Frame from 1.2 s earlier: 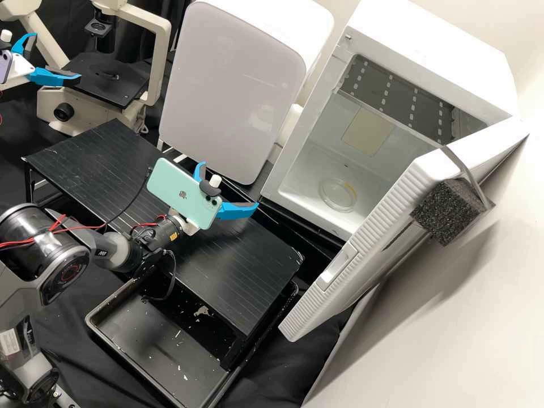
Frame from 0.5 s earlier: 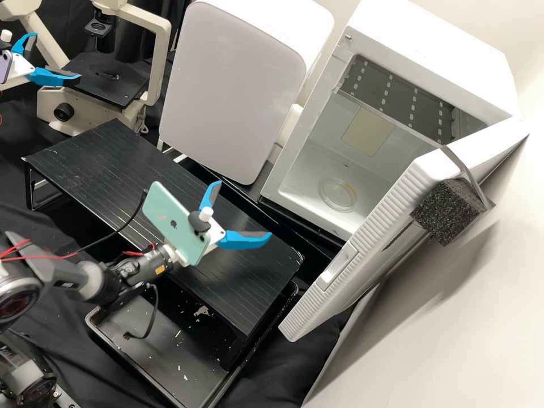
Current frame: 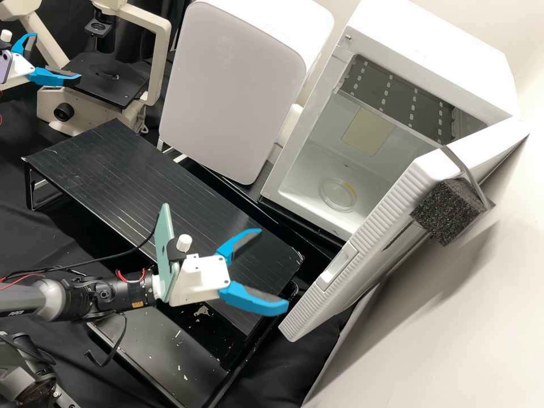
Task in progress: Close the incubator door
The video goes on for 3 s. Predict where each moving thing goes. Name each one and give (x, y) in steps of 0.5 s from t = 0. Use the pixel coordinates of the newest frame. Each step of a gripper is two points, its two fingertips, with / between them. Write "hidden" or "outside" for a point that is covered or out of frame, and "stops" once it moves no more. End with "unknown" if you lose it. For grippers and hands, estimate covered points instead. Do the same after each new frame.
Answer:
white ribbed incubator door: (401, 221) (401, 221) (400, 219) (396, 214) (393, 208) (389, 202) (386, 194)
robot's right gripper: (279, 308)/(257, 232) (297, 344)/(285, 269) (307, 362)/(298, 284) (311, 338)/(293, 257) (302, 322)/(280, 238) (262, 241)/(210, 166) (273, 264)/(234, 194)

